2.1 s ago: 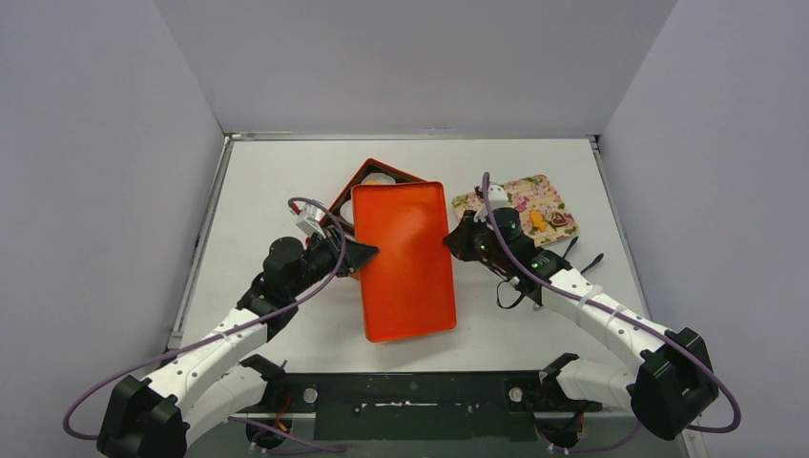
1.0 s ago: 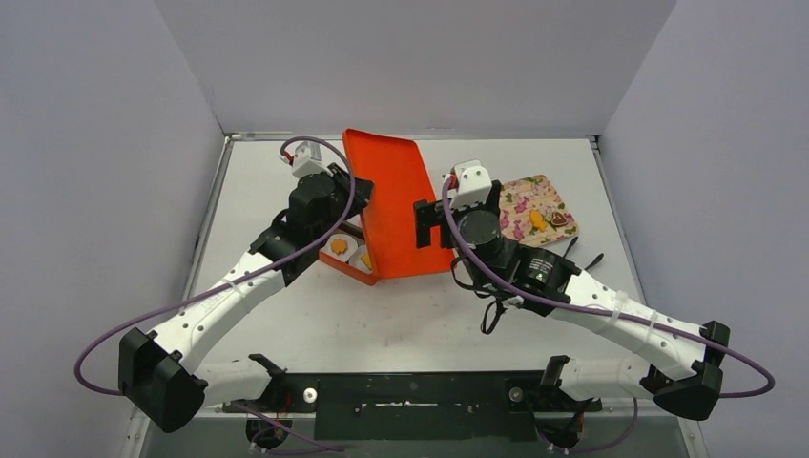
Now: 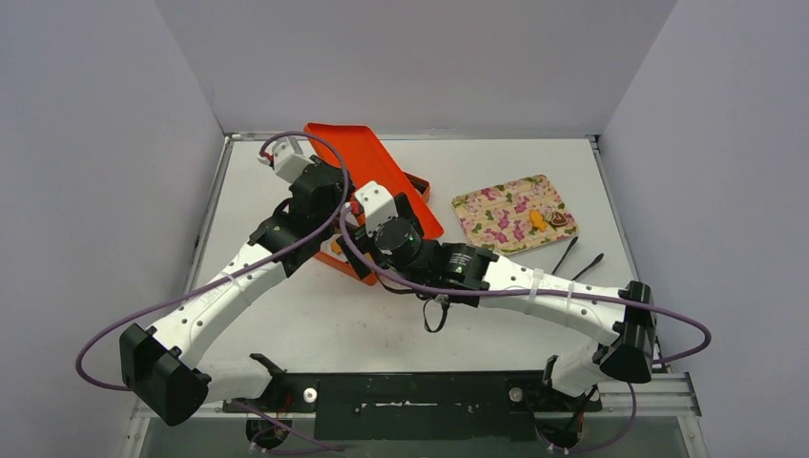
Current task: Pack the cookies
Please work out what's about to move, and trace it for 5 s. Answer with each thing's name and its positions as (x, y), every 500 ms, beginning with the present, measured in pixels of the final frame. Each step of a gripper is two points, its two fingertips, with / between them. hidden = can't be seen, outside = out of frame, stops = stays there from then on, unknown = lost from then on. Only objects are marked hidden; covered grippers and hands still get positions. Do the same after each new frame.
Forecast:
orange box lid: (373, 190) (373, 190) (407, 171) (450, 150) (453, 161) (442, 160) (423, 170) (396, 185) (372, 210) (385, 220) (391, 213)
orange box with cookies: (368, 220) (368, 220) (368, 220) (368, 220) (368, 220) (371, 223) (386, 232) (398, 237) (399, 236) (404, 235) (412, 233)
robot's left gripper: (342, 173)/(344, 171) (342, 175)/(344, 173) (327, 170)/(339, 156) (291, 160)/(319, 147) (302, 182)/(332, 177) (321, 215)/(346, 208) (351, 252)/(374, 245) (326, 238)/(347, 223) (319, 248)/(340, 229) (334, 250)/(355, 231) (350, 251)/(370, 234)
robot's right gripper: (354, 248)/(388, 222) (378, 234)/(385, 228) (384, 228)/(388, 226) (447, 188)/(451, 187) (458, 202)/(462, 202) (454, 194)/(457, 195) (440, 200)/(442, 201) (414, 213)/(416, 214) (396, 231)/(397, 233) (407, 242)/(408, 243) (414, 241)/(415, 243)

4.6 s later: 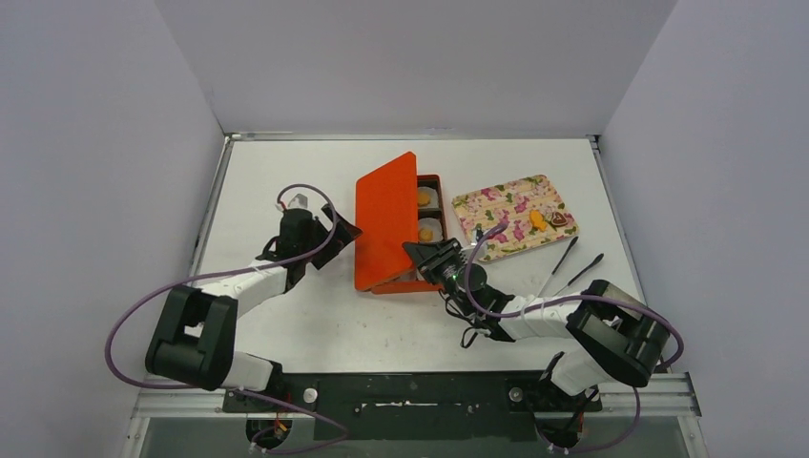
orange box lid: (386, 221) (393, 210) (396, 194) (386, 184) (397, 187) (413, 184) (430, 193) (438, 209) (434, 214) (433, 215) (428, 219)
robot's left gripper: (339, 249)/(360, 231) (352, 252)/(372, 235) (350, 233)/(364, 215) (356, 215)/(358, 206) (353, 201)/(353, 200) (376, 204)/(376, 203) (398, 201)/(398, 199) (406, 223)/(407, 221) (403, 226)/(405, 224) (401, 226)/(403, 224) (396, 229)/(399, 226)
robot's right gripper: (408, 243)/(409, 245) (416, 240)/(417, 241) (423, 220)/(423, 222) (421, 214)/(421, 215) (430, 208)/(428, 211) (463, 203)/(466, 218) (504, 188)/(519, 206) (479, 199)/(496, 216) (452, 216)/(472, 231) (443, 221)/(466, 232) (435, 224)/(461, 232)

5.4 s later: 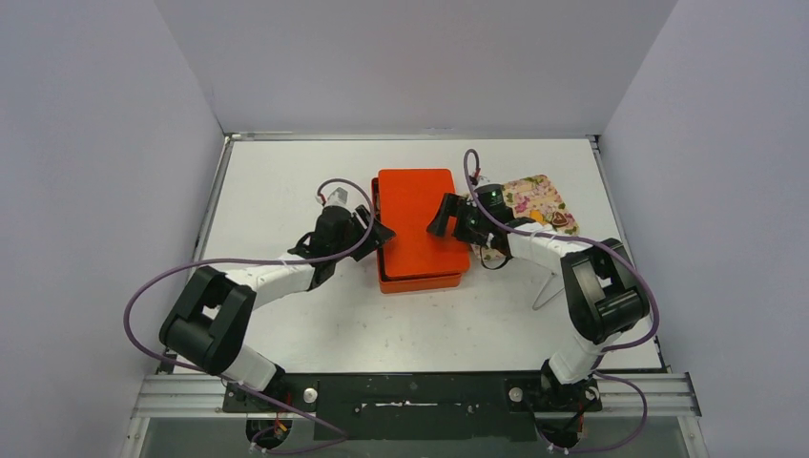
orange box lid: (422, 223) (420, 223) (419, 223) (418, 223) (416, 220) (411, 214) (411, 208) (408, 210) (398, 223) (401, 224) (408, 220)
robot's left gripper: (381, 242)/(393, 233) (360, 238)/(381, 226) (368, 245)/(387, 234) (372, 247)/(391, 236) (374, 246)/(391, 236) (374, 245)/(390, 236) (361, 234)/(377, 223) (355, 231)/(370, 220) (356, 240)/(371, 228) (363, 250)/(378, 238) (371, 241)/(383, 232)
robot's right gripper: (429, 229)/(457, 235) (429, 229)/(457, 234) (445, 218)/(464, 227) (442, 217)/(458, 226) (443, 226)/(451, 230) (439, 216)/(441, 218) (435, 205)/(435, 207) (425, 202)/(425, 204) (420, 217)/(420, 219) (427, 219)/(428, 221) (435, 215)/(435, 218)

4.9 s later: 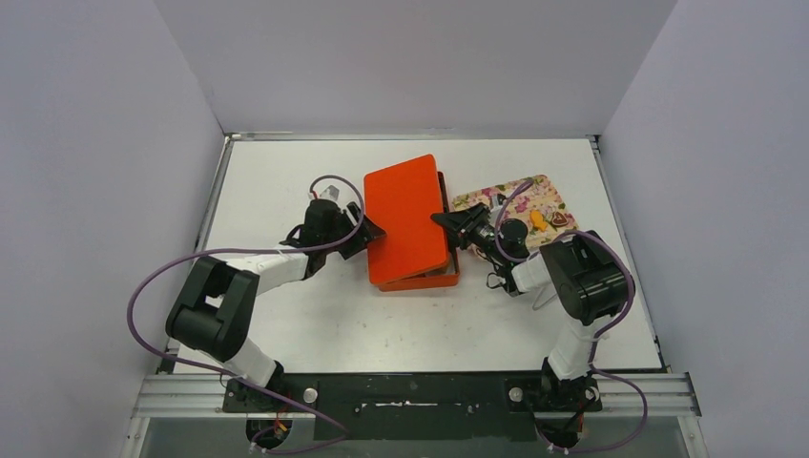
orange box lid: (407, 220) (413, 221) (416, 222) (420, 224) (420, 224) (421, 222) (419, 220) (409, 235) (399, 249) stops
orange box with cookies: (413, 232) (416, 229) (419, 229) (420, 229) (420, 229) (421, 227) (419, 225) (409, 239) (399, 253) stops
robot's left gripper: (370, 242)/(383, 232) (375, 240)/(387, 231) (379, 235)/(391, 226) (380, 234)/(393, 225) (381, 231)/(392, 222) (380, 224)/(390, 218) (379, 215)/(389, 209) (373, 222)/(381, 218) (363, 232)/(376, 226) (366, 209)/(381, 202) (377, 202)/(388, 197)
robot's right gripper: (434, 216)/(434, 218) (440, 218)/(441, 224) (441, 215)/(453, 226) (447, 214)/(468, 223) (446, 223)/(464, 230) (447, 211)/(458, 215) (446, 208)/(453, 211) (439, 228)/(446, 230) (439, 232)/(454, 239) (444, 211)/(456, 218) (443, 209)/(450, 214)

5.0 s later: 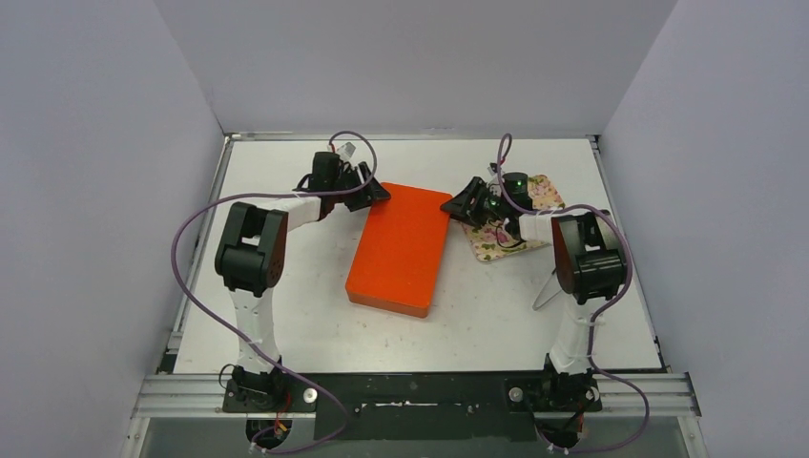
orange box lid: (399, 248) (396, 247) (384, 253) (374, 259) stops
orange box with cookies: (399, 252) (396, 251) (384, 256) (374, 262) stops
robot's left gripper: (377, 202)/(388, 197) (378, 202)/(386, 197) (374, 203)/(382, 199) (371, 210)/(385, 204) (373, 203)/(384, 199) (388, 198)/(400, 196) (356, 181)/(379, 175) (303, 245)/(328, 231) (310, 274)/(331, 260) (318, 240)/(341, 228) (305, 237)/(330, 226)
robot's right gripper: (443, 209)/(450, 215) (443, 209)/(449, 214) (431, 229)/(437, 233) (441, 231)/(451, 235) (440, 222)/(452, 226) (441, 231)/(448, 233) (441, 242)/(454, 244) (423, 215)/(437, 217) (421, 237)/(433, 239) (431, 262)/(444, 265) (436, 218)/(449, 225)

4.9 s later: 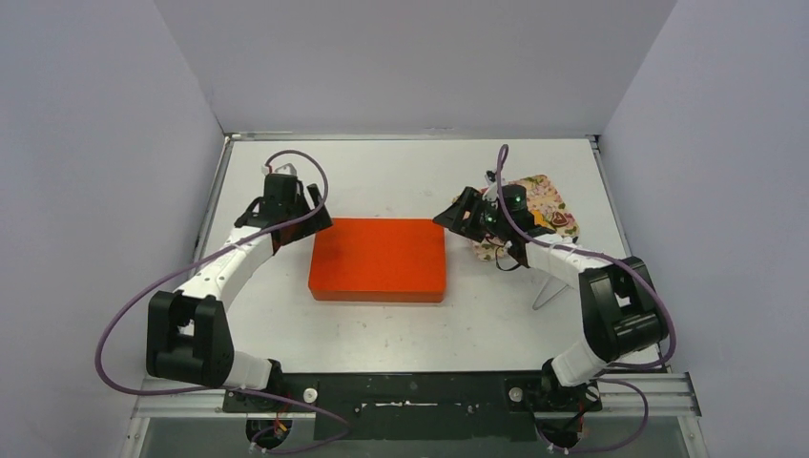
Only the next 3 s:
robot's left gripper: (305, 232)/(330, 222) (313, 256)/(337, 245) (328, 250)/(353, 241) (299, 219)/(330, 210) (235, 253)/(270, 236) (213, 281)/(246, 261) (205, 291)/(235, 266)
robot's right gripper: (436, 221)/(449, 227) (437, 227)/(444, 232) (456, 219)/(466, 225) (514, 192)/(546, 199) (550, 210)/(594, 217) (587, 243)/(631, 259) (585, 252)/(629, 268)

